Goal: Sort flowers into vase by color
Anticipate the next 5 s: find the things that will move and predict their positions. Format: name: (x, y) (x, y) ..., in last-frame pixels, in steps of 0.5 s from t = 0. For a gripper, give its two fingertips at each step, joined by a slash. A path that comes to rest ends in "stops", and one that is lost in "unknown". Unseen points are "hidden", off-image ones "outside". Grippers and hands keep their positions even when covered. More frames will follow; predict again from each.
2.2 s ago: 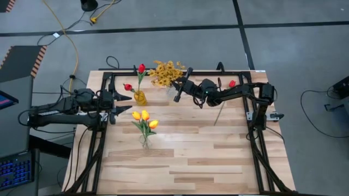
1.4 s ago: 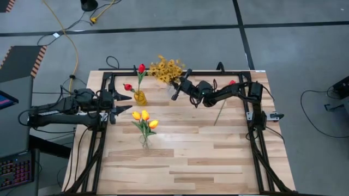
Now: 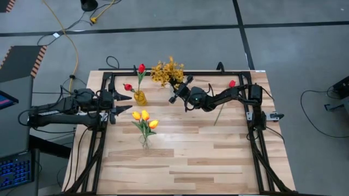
robot's right gripper: (169, 81)/(170, 80) (169, 82)/(171, 79) (169, 83)/(172, 80) (171, 81)/(175, 77) (169, 81)/(175, 76) (171, 83)/(177, 78) (172, 87)/(179, 83) (185, 89)/(192, 86) (212, 81)/(219, 79) (224, 77)/(230, 77) (202, 90)/(207, 89)

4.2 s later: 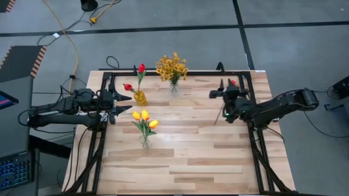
red tulip: (226, 99) (226, 99) (226, 99) (226, 99) (226, 99) (226, 99) (219, 97) (205, 93) (193, 90) (185, 89) (174, 92)
robot's left gripper: (132, 99)/(133, 106) (132, 99)/(133, 106) (132, 99)/(133, 106) (132, 99)/(133, 106) (132, 99)/(133, 106) (132, 99)/(133, 106) (132, 99)/(133, 106) (130, 93)/(130, 100) (139, 92)/(139, 100) (151, 89)/(152, 97) (165, 89)/(166, 96)
robot's right gripper: (220, 79)/(227, 79) (211, 82)/(217, 81) (207, 88)/(212, 87) (226, 92)/(232, 93) (225, 95)/(231, 95) (226, 97)/(230, 97) (227, 97)/(227, 97) (212, 91)/(213, 91) (190, 91)/(190, 91) (183, 91)/(184, 90) (172, 94)/(172, 93)

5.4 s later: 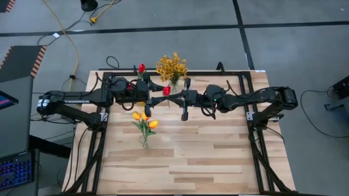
red tulip: (167, 94) (169, 93) (168, 93) (168, 93) (167, 93) (164, 93) (149, 82) (134, 71) (123, 63) (128, 66) (128, 68)
robot's left gripper: (168, 89)/(169, 96) (168, 90)/(169, 97) (168, 90)/(169, 97) (169, 93)/(169, 96) (170, 95)/(170, 96) (167, 94)/(167, 95) (137, 80)/(137, 81) (116, 64)/(116, 65) (125, 63)/(125, 63) (129, 66)/(129, 66) (130, 67)/(130, 68)
robot's right gripper: (166, 97)/(166, 97) (167, 96)/(167, 95) (166, 96)/(166, 96) (166, 98)/(166, 97) (166, 97)/(166, 95) (167, 100)/(168, 93) (178, 97)/(180, 90) stops

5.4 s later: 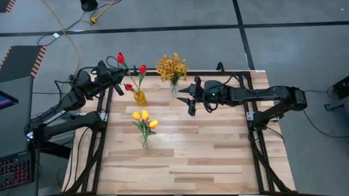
red tulip: (126, 68) (128, 71) (131, 75) (133, 77) (135, 78) stops
robot's left gripper: (128, 68)/(128, 68) (129, 71)/(129, 72) (131, 76)/(131, 76) (133, 76)/(134, 78) (128, 74)/(132, 79) (110, 72)/(114, 77) (106, 93)/(106, 93) (124, 97)/(124, 97) (131, 102)/(131, 102) (132, 105)/(132, 105) (134, 107)/(134, 107)
robot's right gripper: (177, 98)/(178, 91) (177, 98)/(178, 91) (177, 98)/(178, 91) (177, 98)/(178, 91) (178, 97)/(179, 91) (198, 86)/(200, 80) (208, 93)/(208, 92) (205, 99)/(205, 99) (206, 101)/(206, 101) (206, 104)/(206, 103) (206, 107)/(206, 107)

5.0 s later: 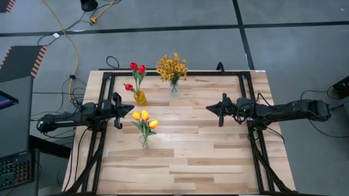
robot's right gripper: (206, 107)/(206, 107) (206, 111)/(207, 111) (209, 112)/(209, 111) (212, 110)/(212, 110) (215, 110)/(215, 109) stops

